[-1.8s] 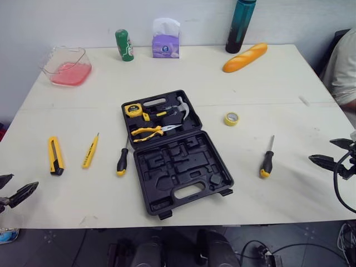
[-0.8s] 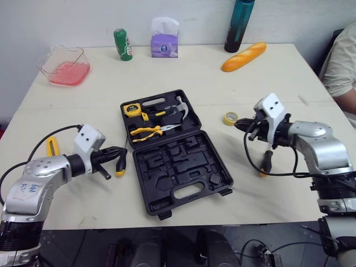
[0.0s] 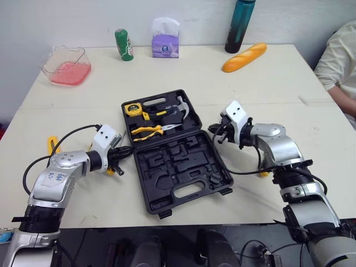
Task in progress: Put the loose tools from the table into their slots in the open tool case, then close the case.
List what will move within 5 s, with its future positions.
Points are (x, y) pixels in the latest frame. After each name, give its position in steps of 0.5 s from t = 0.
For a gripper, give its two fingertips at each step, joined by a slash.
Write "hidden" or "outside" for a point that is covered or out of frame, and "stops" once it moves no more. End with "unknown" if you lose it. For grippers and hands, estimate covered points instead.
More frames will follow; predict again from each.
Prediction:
black tool case: (174, 151) (182, 154) (190, 159) (188, 157) (187, 156) (186, 156) (186, 157) (186, 157) (188, 157) stops
black and yellow screwdriver: (116, 155) (121, 154) (125, 154) (125, 154) (125, 154) (124, 154) (123, 154) (124, 152) (131, 141) (138, 130) (152, 133)
yellow utility knife: (55, 156) (57, 154) (59, 152) (59, 152) (58, 153) (56, 155) (55, 156) (54, 156) (57, 153) (60, 151) (61, 150)
left gripper: (132, 147)/(134, 150) (141, 147)/(142, 149) (150, 147)/(151, 149) (150, 144)/(151, 146) (106, 152)/(111, 156) (80, 161)/(90, 167) (84, 165)/(101, 172) (91, 166)/(111, 173) (108, 151)/(122, 159) (126, 136)/(133, 144) (141, 135)/(145, 143)
right gripper: (209, 127)/(208, 129) (214, 135)/(213, 137) (225, 145)/(224, 147) (224, 144)/(224, 146) (268, 154)/(262, 159) (287, 155)/(277, 165) (269, 144)/(259, 162) (252, 136)/(241, 159) (234, 136)/(225, 161) (216, 136)/(209, 163) (218, 141)/(209, 167)

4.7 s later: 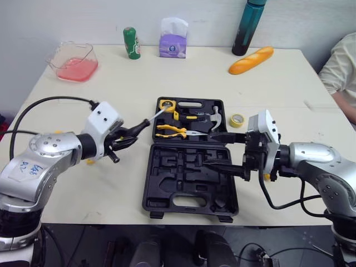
black and yellow screwdriver: (141, 126) (158, 137) (176, 148) (177, 150) (179, 150) (179, 150) (179, 150) (181, 153) (181, 153) (180, 153) (177, 152)
left gripper: (132, 130)/(137, 139) (147, 138)/(151, 146) (162, 146)/(164, 153) (164, 147)/(165, 154) (170, 142)/(174, 155) (184, 143)/(184, 146) (182, 146)/(182, 149) (183, 147)/(184, 150) (185, 148)/(185, 151) (184, 148)/(185, 150) (135, 147)/(141, 159)
right gripper: (209, 136)/(202, 164) (224, 145)/(213, 169) (238, 153)/(223, 175) (243, 154)/(226, 174) (241, 153)/(225, 174) (234, 149)/(217, 170) (234, 150)/(218, 171) (235, 156)/(220, 176) (235, 155)/(220, 176) (236, 156)/(221, 175) (280, 160)/(262, 174)

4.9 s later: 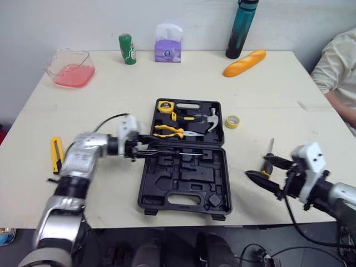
black and yellow screwdriver: (269, 161) (269, 161) (269, 161) (267, 159) (268, 157) (248, 158) (224, 159) (199, 161) (194, 161) stops
left gripper: (162, 139)/(164, 152) (27, 181)/(48, 186) (63, 158)/(79, 171) (150, 133)/(152, 164) (187, 131)/(182, 165) (183, 136)/(179, 168) (173, 141)/(170, 172) (163, 146)/(161, 175) (164, 146)/(164, 175) (167, 144)/(168, 174) (170, 144)/(169, 174)
right gripper: (263, 157)/(245, 172) (352, 174)/(332, 182) (313, 167)/(291, 175) (278, 163)/(257, 165) (272, 164)/(262, 166) (256, 161)/(249, 169) (235, 157)/(230, 171) (214, 153)/(211, 173) (196, 139)/(190, 161) (190, 156)/(188, 161) (187, 158)/(186, 162)

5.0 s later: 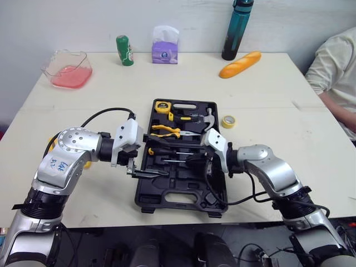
yellow voltage tester pen: (91, 152) (91, 152) (91, 152) (92, 151) (108, 152) (133, 154) (159, 156) (165, 160) (171, 165) (174, 166) (174, 166)
yellow utility knife: (56, 156) (56, 156) (56, 156) (56, 156) hidden hidden hidden hidden (61, 151) stops
yellow tape roll: (228, 122) (229, 121) (230, 121) (231, 120) (233, 120) (233, 120) (233, 120) (234, 120) stops
left gripper: (170, 144)/(169, 174) (66, 172)/(82, 182) (21, 182)/(47, 184) (53, 170)/(77, 171) (92, 159)/(110, 162) (122, 156)/(130, 162) (152, 152)/(151, 162) (159, 156)/(158, 168) (167, 160)/(165, 175) (173, 162)/(171, 174) (179, 163)/(178, 169)
right gripper: (187, 158)/(186, 162) (269, 136)/(255, 146) (304, 127)/(284, 140) (251, 127)/(241, 150) (215, 133)/(212, 162) (216, 141)/(212, 171) (216, 150)/(211, 180) (220, 154)/(213, 183) (223, 159)/(216, 186) (224, 159)/(215, 186) (223, 156)/(214, 183)

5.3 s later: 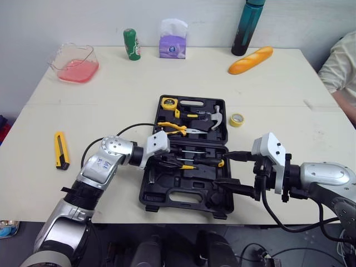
yellow utility knife: (62, 151) (60, 152) (59, 153) (58, 154) (58, 154) (73, 145) (100, 131) (134, 141) (173, 168) (187, 180) (185, 182)
left gripper: (182, 164)/(182, 166) (177, 164)/(176, 168) (150, 163)/(153, 164) (109, 159)/(119, 158) (69, 155)/(85, 153) (68, 146)/(84, 146) (94, 133)/(105, 138) (127, 140)/(133, 150) (166, 161)/(165, 174) (188, 166)/(182, 184) (199, 159)/(190, 184)
right gripper: (222, 155)/(213, 182) (225, 153)/(214, 179) (227, 146)/(217, 171) (228, 134)/(221, 160) (229, 123)/(225, 149) (231, 121)/(228, 147) (235, 126)/(230, 152) (241, 141)/(234, 166) (248, 163)/(238, 188) (250, 170)/(239, 194) (248, 166)/(237, 191)

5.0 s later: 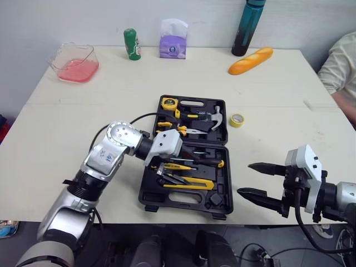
black tool case: (189, 154) (189, 154) (188, 156) (188, 156) (186, 156) (183, 154) (181, 154) (181, 154) (182, 154) (184, 154) (187, 154)
black and yellow screwdriver: (179, 150) (179, 150) (179, 152) (179, 152) (177, 152) (173, 151) (171, 151) (171, 151) (172, 151) (174, 150) (176, 150)
black and yellow screwdriver: (197, 162) (197, 162) (197, 162) (197, 162) (195, 162) (192, 161) (190, 161) (190, 161) (190, 161) (193, 161) (195, 161)
yellow voltage tester pen: (173, 166) (173, 166) (172, 167) (172, 167) (171, 167) (168, 167) (166, 167) (166, 167) (166, 167) (169, 167) (171, 166)
yellow tape roll: (236, 121) (236, 121) (236, 122) (236, 122) (234, 121) (230, 119) (228, 118) (228, 118) (234, 124) (250, 149) (266, 174)
left gripper: (199, 159)/(190, 184) (189, 175)/(187, 179) (185, 177)/(184, 181) (104, 136)/(117, 152) (100, 124)/(114, 143) (160, 102)/(167, 131) (172, 104)/(177, 134) (177, 104)/(183, 135) (179, 107)/(184, 138) (189, 124)/(189, 156) (199, 141)/(194, 175)
right gripper: (248, 166)/(237, 191) (244, 165)/(234, 190) (241, 166)/(230, 191) (317, 164)/(296, 178) (328, 136)/(307, 151) (275, 106)/(264, 127) (236, 110)/(230, 131) (228, 110)/(224, 131) (233, 119)/(231, 129) (250, 144)/(249, 156) (266, 169)/(267, 182)

